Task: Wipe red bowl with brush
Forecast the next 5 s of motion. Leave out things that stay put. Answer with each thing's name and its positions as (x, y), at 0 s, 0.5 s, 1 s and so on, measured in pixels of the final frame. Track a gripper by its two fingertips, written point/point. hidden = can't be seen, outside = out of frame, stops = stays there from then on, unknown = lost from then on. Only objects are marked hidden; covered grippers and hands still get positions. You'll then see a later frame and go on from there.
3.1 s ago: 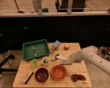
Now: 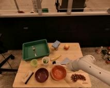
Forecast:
white dish brush with black bristles: (64, 66) (64, 67) (65, 67) (65, 68) (66, 69) (66, 71) (67, 77) (68, 77) (66, 72) (65, 71) (66, 73)
robot's right gripper: (65, 67)/(65, 66) (65, 68)/(65, 67) (65, 69)/(65, 68) (66, 69)/(66, 69) (67, 70)/(67, 70) (66, 72)/(66, 71) (67, 78)/(68, 77) (69, 79)/(69, 78) (68, 72)/(68, 71) (65, 71)/(65, 70) (67, 77)/(67, 76)

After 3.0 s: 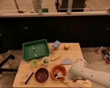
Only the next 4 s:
white dish brush with black bristles: (67, 77) (68, 77) (66, 72) (65, 71) (66, 73) (67, 72) (69, 72) (66, 74) (65, 74)
robot's right gripper: (67, 78)/(68, 77) (69, 79)/(69, 78) (68, 72)/(68, 71) (65, 71)/(65, 70) (67, 77)/(67, 76) (68, 74)/(68, 73) (69, 73)/(70, 72) (67, 75)/(67, 74) (67, 75)/(67, 74)

